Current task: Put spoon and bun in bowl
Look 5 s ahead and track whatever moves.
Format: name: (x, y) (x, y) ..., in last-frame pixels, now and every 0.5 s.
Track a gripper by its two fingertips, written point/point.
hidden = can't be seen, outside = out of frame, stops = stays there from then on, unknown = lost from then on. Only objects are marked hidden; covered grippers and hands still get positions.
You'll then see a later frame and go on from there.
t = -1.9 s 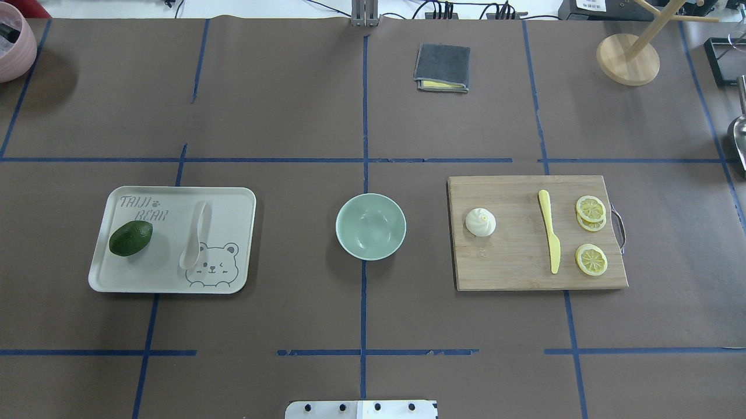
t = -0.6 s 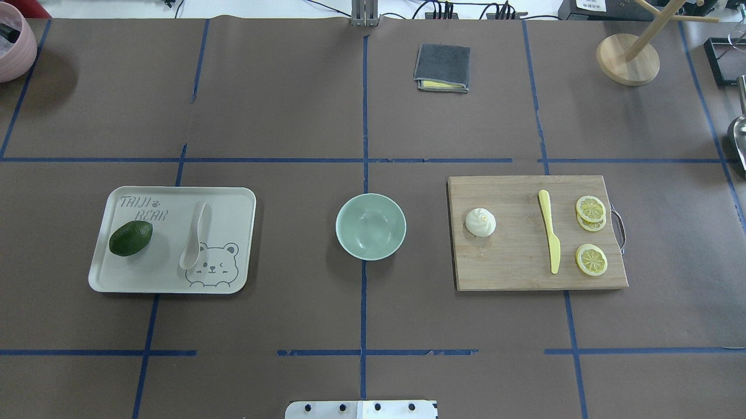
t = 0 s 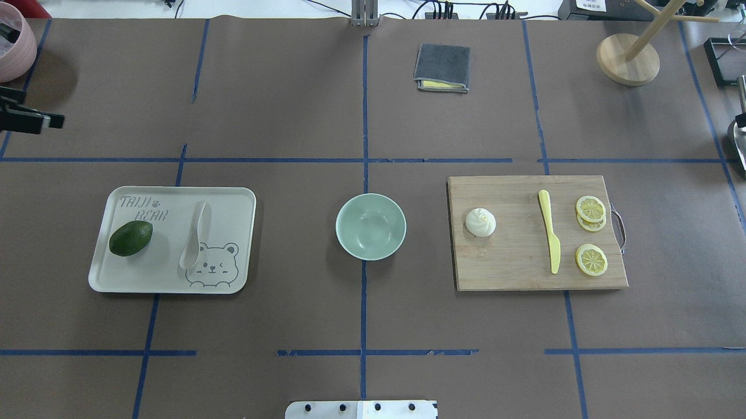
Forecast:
white ceramic spoon: (195, 236) (195, 236) (195, 236) (195, 236) (195, 236) (195, 236) (207, 231) (268, 214) (335, 204) (350, 214) (360, 220)
robot's left gripper: (27, 101)/(63, 124) (110, 155)/(150, 169) (168, 197)/(210, 202) (177, 213)/(218, 217) (180, 217)/(216, 220) (194, 218)/(207, 219) (204, 213)/(212, 213) (255, 188)/(263, 185) (327, 191)/(334, 187) (341, 205)/(350, 200) (293, 200)/(340, 192)
robot's right gripper: (740, 122)/outside (741, 125)/outside (743, 129)/outside (743, 130)/outside (742, 130)/outside (742, 129)/outside (742, 129)/outside (742, 129)/outside (742, 129)/outside (742, 128)/outside (724, 127)/outside

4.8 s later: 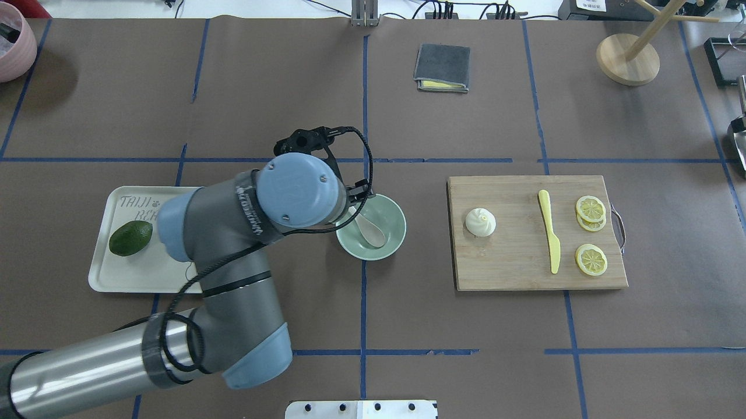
robot's left gripper: (319, 209)/(355, 197) (226, 150)/(275, 158) (37, 80)/(79, 106) outside outside stops
robot's right gripper: (735, 127)/outside (699, 132)/(739, 120) (667, 137)/(705, 121) (599, 141)/(637, 129) (511, 192)/(552, 182) (462, 221)/(500, 211) (471, 222)/(485, 218) (446, 213)/(455, 211) (389, 203)/(395, 202) (369, 211)/(395, 207) (361, 209)/(407, 201)

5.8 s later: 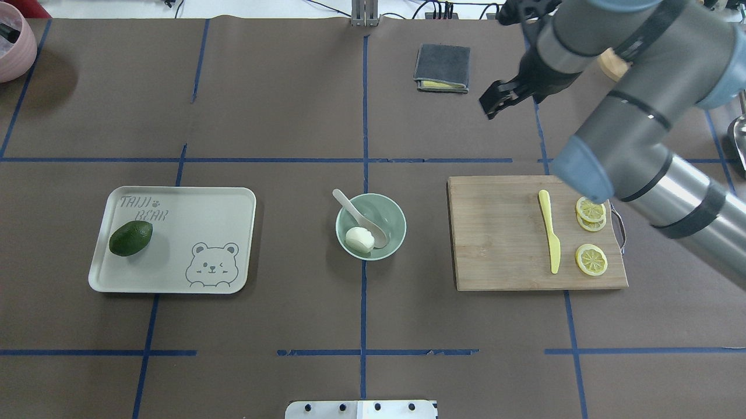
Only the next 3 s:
robot's right gripper: (490, 115)/(533, 101) (654, 97)/(692, 74) outside outside stops

